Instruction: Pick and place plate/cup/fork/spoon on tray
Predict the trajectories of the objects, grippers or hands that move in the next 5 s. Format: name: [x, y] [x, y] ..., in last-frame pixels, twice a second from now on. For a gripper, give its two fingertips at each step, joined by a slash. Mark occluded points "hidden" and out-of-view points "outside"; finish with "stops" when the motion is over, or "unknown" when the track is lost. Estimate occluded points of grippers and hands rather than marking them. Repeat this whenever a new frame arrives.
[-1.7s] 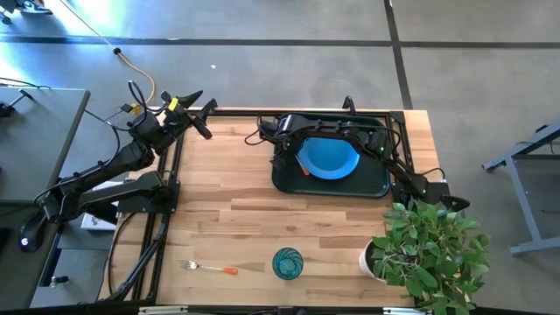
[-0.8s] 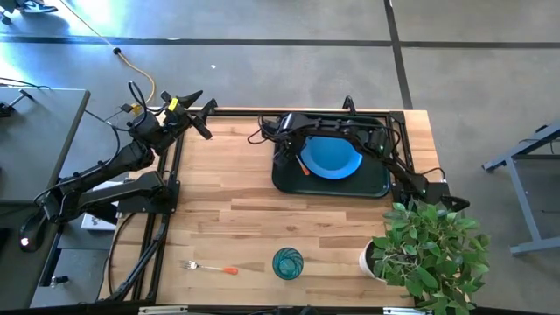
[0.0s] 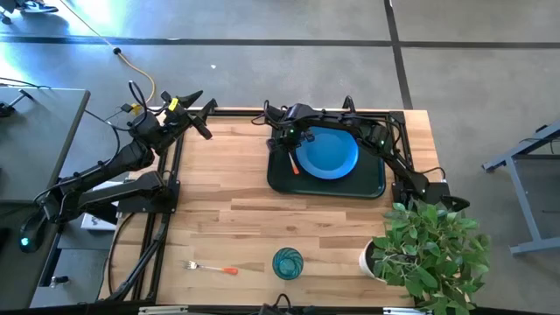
robot's left gripper: [203, 92]/[212, 100] [203, 92]/[212, 100] [203, 92]/[212, 100] [203, 92]/[212, 100] [203, 92]/[212, 100] [208, 95]/[217, 103] [223, 107]/[229, 115] [234, 133]/[238, 141] [230, 160]/[234, 168] [218, 222]/[218, 228] [203, 260]/[202, 267]
robot's right gripper: [287, 151]/[287, 151] [282, 150]/[283, 150] [285, 151]/[286, 151] [284, 153]/[292, 151] [267, 150]/[277, 142] [236, 188]/[242, 176] [226, 225]/[228, 211] [230, 251]/[230, 237] [234, 258]/[231, 244] stops

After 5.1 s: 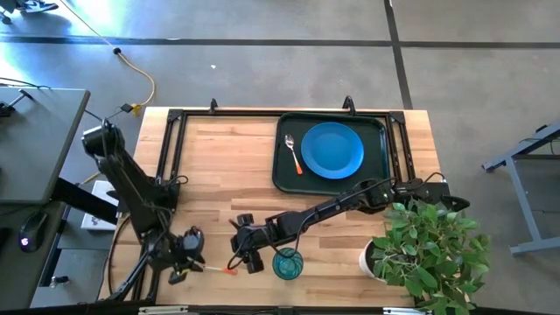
fork with orange handle: [209, 268] [210, 270] hidden hidden hidden hidden hidden hidden [271, 155] [289, 152] [291, 150]
robot's left gripper: [204, 265]/[202, 271] [205, 264]/[204, 271] [211, 258]/[210, 258] [231, 236]/[231, 236] [236, 238]/[236, 239] [235, 235]/[235, 237] [226, 210]/[227, 216] [221, 191]/[222, 198] [221, 195]/[223, 201] [219, 171]/[223, 177] [218, 141]/[223, 147]
robot's right gripper: [235, 256]/[233, 242] [233, 252]/[232, 238] [232, 252]/[232, 238] [236, 246]/[235, 232] [239, 238]/[238, 230] [239, 235]/[239, 234] [242, 216]/[242, 215] [260, 179]/[260, 179] [272, 159]/[273, 159] [291, 147]/[291, 147] [290, 149]/[290, 149]

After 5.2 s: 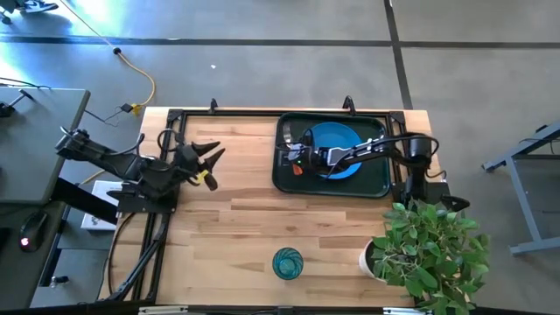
robot's right gripper: [289, 152]/[290, 152] [286, 153]/[286, 153] [288, 157]/[288, 157] [287, 155]/[287, 155] [285, 157]/[289, 157] [282, 158]/[288, 157] [279, 174]/[284, 170] [279, 206]/[280, 199] [279, 213]/[282, 202] [275, 227]/[278, 215] [267, 218]/[271, 206]

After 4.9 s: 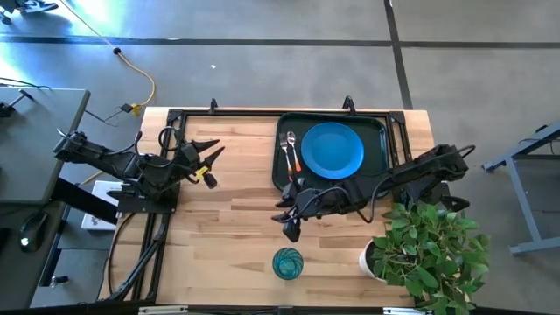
translucent teal cup: [287, 263] [287, 263] [287, 263] [287, 263] [287, 264] [287, 265] [287, 265] [288, 265] [292, 258] [298, 243] [309, 194]
robot's right gripper: [272, 218]/[276, 207] [264, 213]/[268, 200] [276, 237]/[279, 224] [280, 237]/[282, 224] [286, 247]/[287, 234] [290, 245]/[292, 232] [284, 249]/[286, 235] [291, 254]/[293, 241] [290, 245]/[290, 241] [301, 232]/[301, 232] [319, 177]/[319, 177]

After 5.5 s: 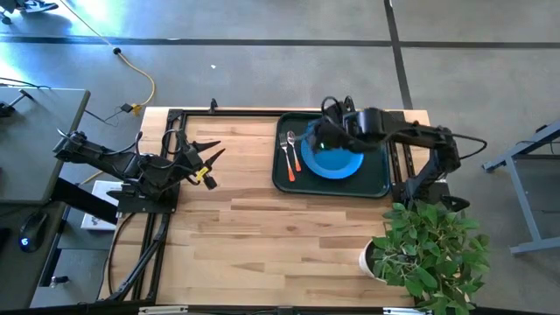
translucent teal cup: [321, 136] [336, 120] [362, 120] [376, 123] [376, 125] [374, 125] [376, 127] stops
robot's left gripper: [221, 142]/[225, 148] [219, 133]/[223, 139] [223, 131]/[227, 137] [226, 130]/[230, 136] [226, 130]/[230, 136] [226, 130]/[230, 136] [226, 130]/[230, 136] [226, 130]/[230, 136] [227, 130]/[230, 136] [231, 133]/[235, 139] [238, 136]/[241, 143]
robot's right gripper: [331, 128]/[331, 128] [347, 117]/[347, 117] [383, 124]/[383, 124] [393, 129]/[393, 129] [389, 127]/[389, 127] [385, 129]/[387, 130] [388, 127]/[394, 129] [384, 127]/[390, 129] [362, 146]/[369, 147] [335, 170]/[340, 168] [310, 173]/[315, 169]

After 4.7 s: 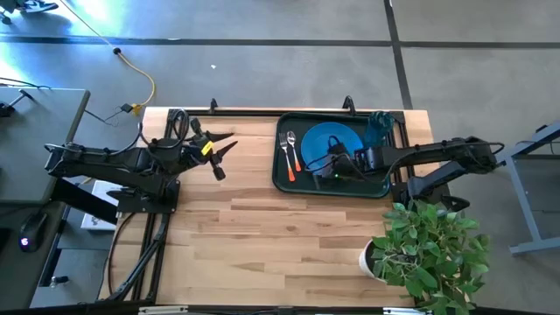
robot's left gripper: [234, 134]/[237, 140] [241, 140]/[243, 147] [247, 142]/[249, 149] [251, 143]/[253, 149] [254, 149]/[255, 153] [242, 155]/[242, 155] [231, 159]/[231, 159] stops
robot's right gripper: [323, 173]/[328, 171] [307, 181]/[312, 177] [283, 192]/[287, 186] [289, 184]/[293, 179] [283, 206]/[283, 200] [284, 211]/[283, 204] [327, 197]/[327, 195] [339, 189]/[339, 189] stops

